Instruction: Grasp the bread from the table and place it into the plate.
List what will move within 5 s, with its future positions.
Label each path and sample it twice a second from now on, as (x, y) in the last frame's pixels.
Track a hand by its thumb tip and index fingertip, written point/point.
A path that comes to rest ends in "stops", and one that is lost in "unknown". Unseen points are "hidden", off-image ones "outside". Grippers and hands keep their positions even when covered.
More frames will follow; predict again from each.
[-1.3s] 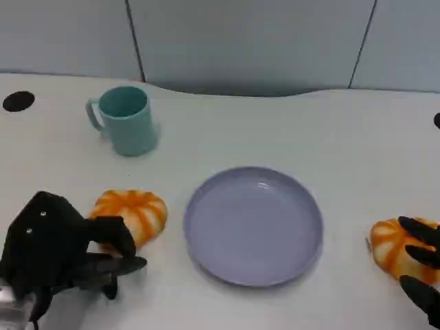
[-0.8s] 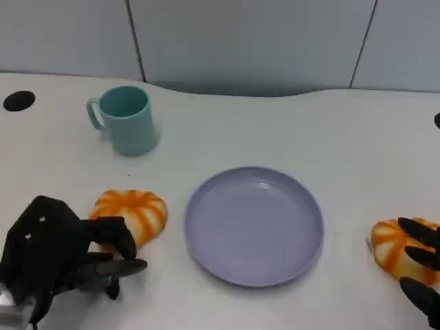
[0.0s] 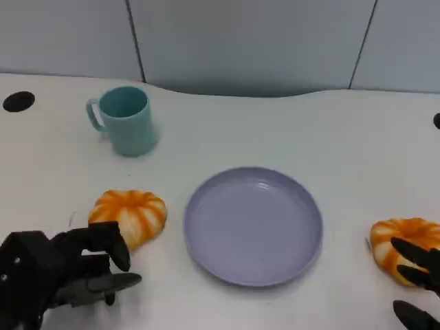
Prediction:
orange striped round bread: (128, 221) (128, 221) (128, 221) (128, 221) (129, 220) (133, 214) (138, 206) (141, 183) (158, 163) (230, 189) (255, 205)
left robot hand: (141, 278)/(126, 270) (119, 255)/(141, 208) (114, 231)/(159, 159) (117, 234)/(155, 178) (121, 236)/(151, 192) (125, 232)/(148, 192) (131, 226)/(146, 190) (135, 211)/(143, 168) (152, 201)/(159, 146) (213, 224)/(234, 171) (231, 231)/(263, 192)
right robot hand: (394, 303)/(397, 268) (383, 311)/(386, 272) (377, 315)/(381, 274) (383, 312)/(387, 271) (389, 310)/(392, 268) (393, 308)/(397, 264) (396, 305)/(400, 261) (395, 302)/(400, 259) stops

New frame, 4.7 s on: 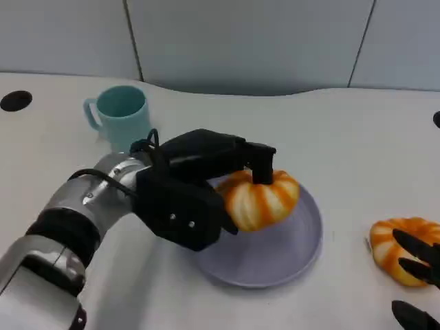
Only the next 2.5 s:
orange striped round bread: (258, 201) (253, 208) (243, 221) (234, 233) stops
left robot hand: (236, 232)/(263, 183) (228, 230)/(263, 198) (224, 214)/(271, 167) (219, 198)/(279, 136) (165, 211)/(211, 135) (142, 251)/(161, 215)

